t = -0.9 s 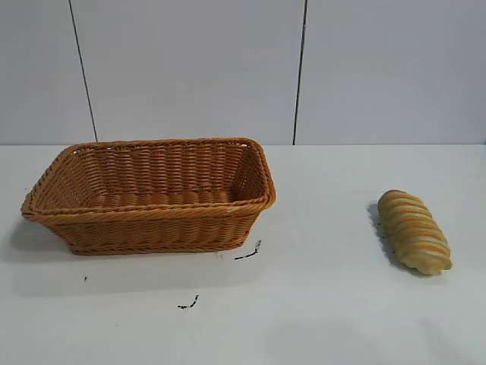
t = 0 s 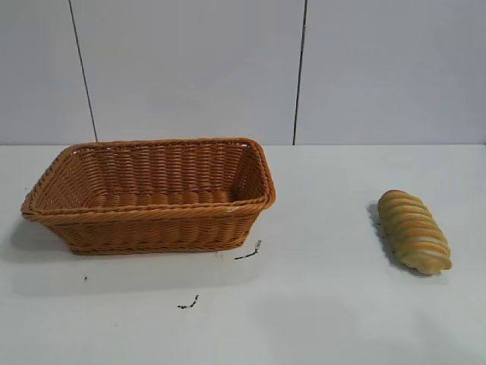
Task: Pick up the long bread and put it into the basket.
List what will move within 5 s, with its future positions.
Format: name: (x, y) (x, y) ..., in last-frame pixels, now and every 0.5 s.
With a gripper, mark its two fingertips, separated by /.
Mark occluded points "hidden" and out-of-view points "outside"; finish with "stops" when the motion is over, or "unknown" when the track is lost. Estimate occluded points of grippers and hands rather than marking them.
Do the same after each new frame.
long striped bread: (414, 231) (414, 231) (414, 231) (414, 231) (414, 231) (417, 227) (418, 198) (371, 84) (255, 88) (166, 152) (131, 180)
black robot gripper: outside outside (423, 168)/(484, 173) (392, 205)/(460, 208) (372, 230)/(443, 231) (383, 230)/(439, 229) (404, 199)/(429, 195) (358, 87)/(382, 83) (244, 93)/(261, 88) (162, 169)/(173, 159) (129, 195)/(141, 183)

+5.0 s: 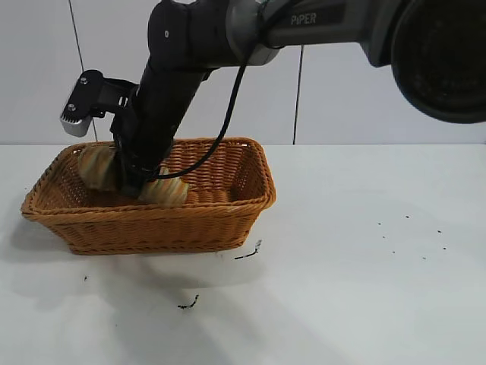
long striped bread: (132, 179) (121, 197) (116, 205) stops
black robot gripper: (130, 198)/(140, 188) (117, 154)/(157, 128) (154, 103)/(216, 92) (290, 91)/(346, 90) (336, 93)/(396, 96) (377, 77)/(443, 82) (468, 58)/(483, 64) outside outside outside outside

